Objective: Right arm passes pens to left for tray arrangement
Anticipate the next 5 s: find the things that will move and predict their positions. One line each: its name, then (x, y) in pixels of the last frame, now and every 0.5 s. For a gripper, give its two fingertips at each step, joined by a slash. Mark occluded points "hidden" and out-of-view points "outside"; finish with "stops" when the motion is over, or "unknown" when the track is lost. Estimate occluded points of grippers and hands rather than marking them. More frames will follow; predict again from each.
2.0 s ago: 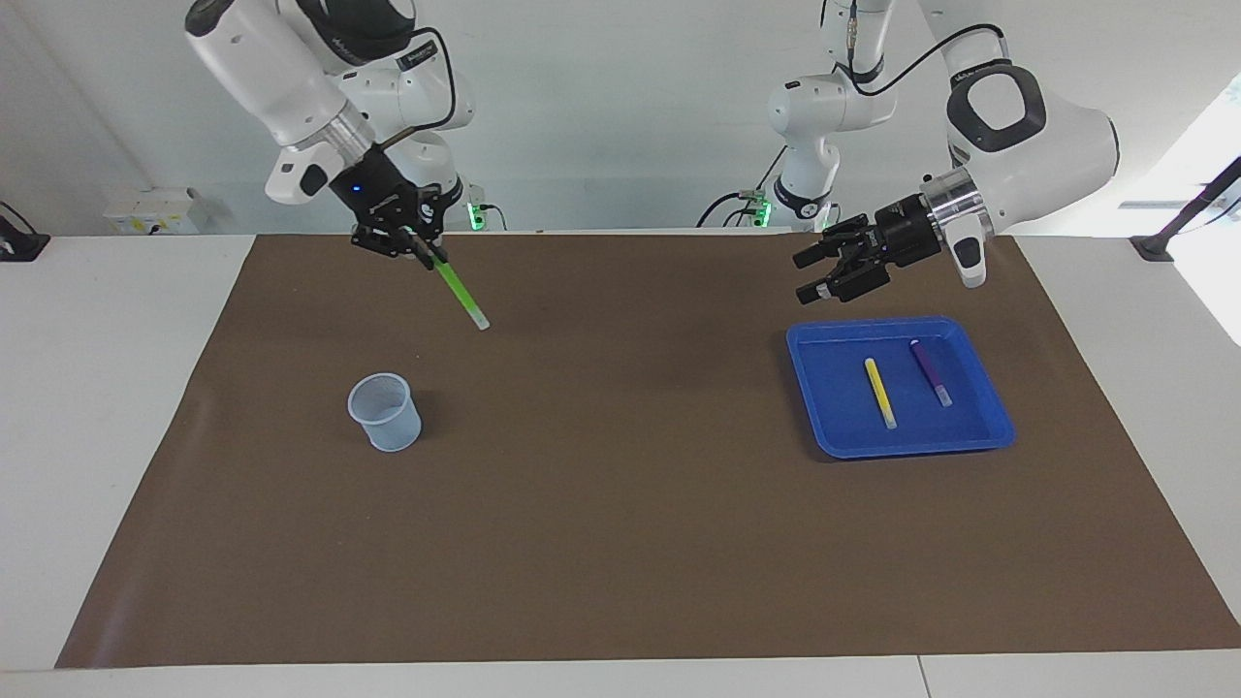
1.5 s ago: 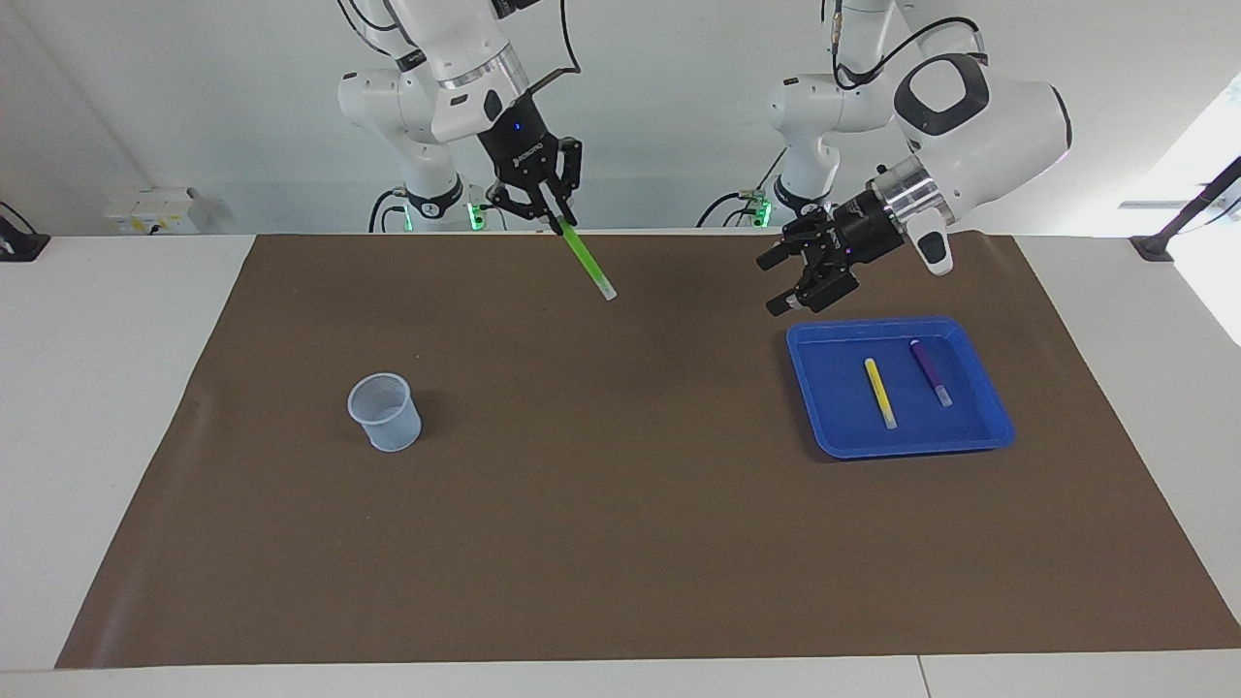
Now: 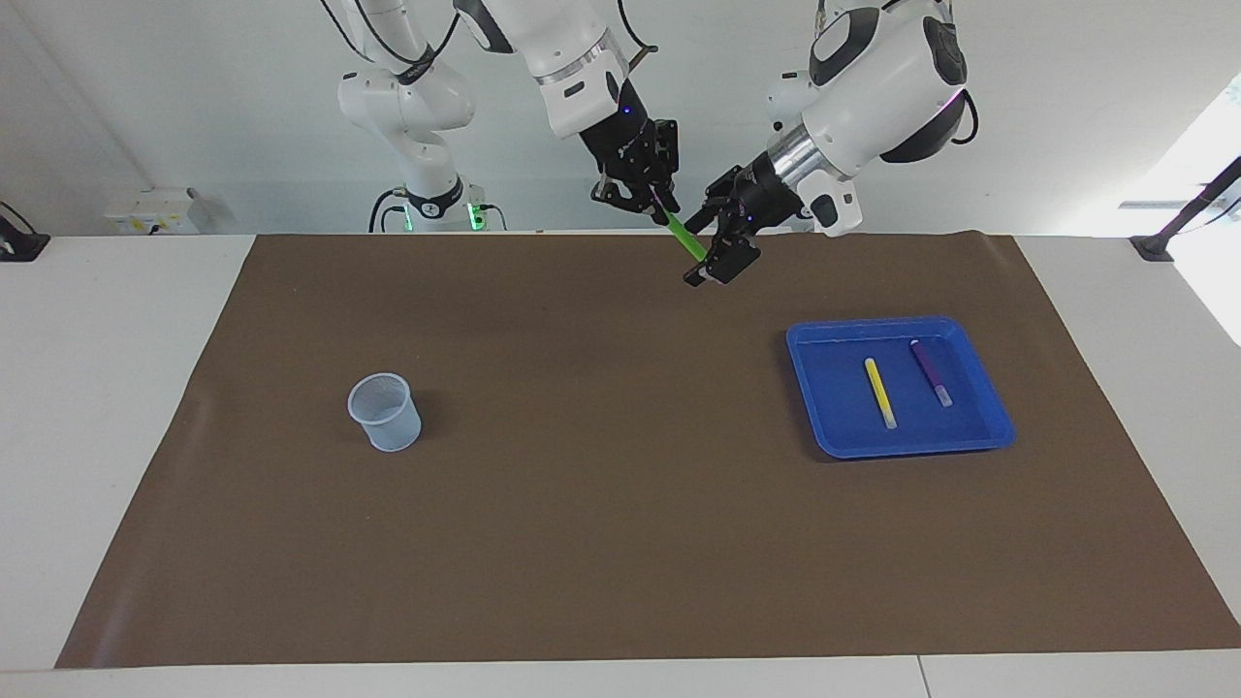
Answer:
green pen: (694, 246) (694, 246) (697, 246) (698, 246) (698, 245) (698, 244) (696, 243) (706, 246) (765, 271) (827, 304) (857, 347)
robot's left gripper: (692, 281)/(691, 233) (691, 280)/(691, 238) (692, 276)/(694, 240) (709, 277)/(711, 244) (702, 266)/(704, 252) (702, 263)/(703, 254) (701, 261)/(702, 253) (708, 264)/(709, 256) (766, 288)/(769, 282) (829, 323)/(836, 321) (855, 364)/(865, 364)
robot's right gripper: (664, 223)/(673, 213) (666, 222)/(674, 212) (669, 221)/(677, 211) (669, 221)/(677, 211) (669, 221)/(677, 211) (670, 220)/(678, 211) (667, 224)/(681, 208) (643, 239)/(686, 190) (547, 283)/(602, 240) (433, 316)/(499, 290) (328, 317)/(397, 313)

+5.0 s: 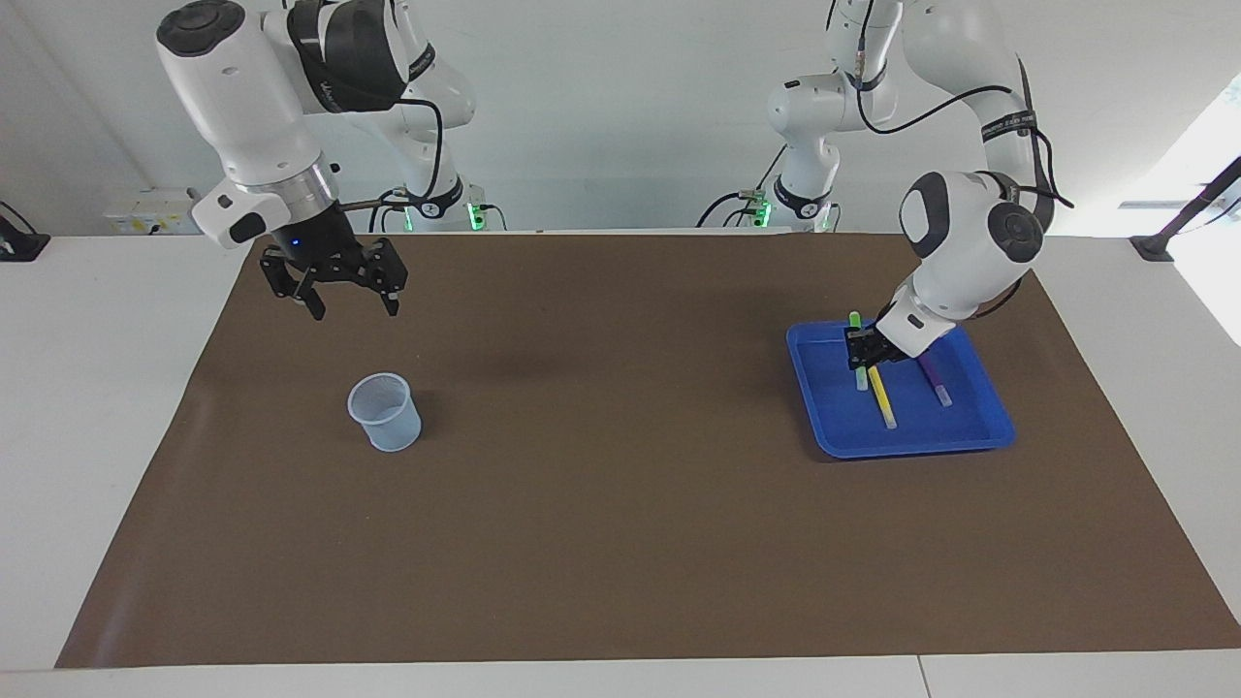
green pen: (859, 351) (855, 364) (851, 380) stops
robot's left gripper: (855, 366)/(865, 367) (851, 380)/(861, 381) (849, 395)/(859, 395) (846, 398)/(863, 398) (835, 394)/(882, 395) (838, 387)/(887, 387) (856, 365)/(909, 364) (869, 298)/(925, 298) (871, 243)/(932, 244) (882, 248)/(947, 249) (873, 256)/(938, 257)
robot's right gripper: (324, 315)/(393, 312) (303, 277)/(372, 281) (303, 274)/(372, 279) (295, 276)/(364, 282) stops

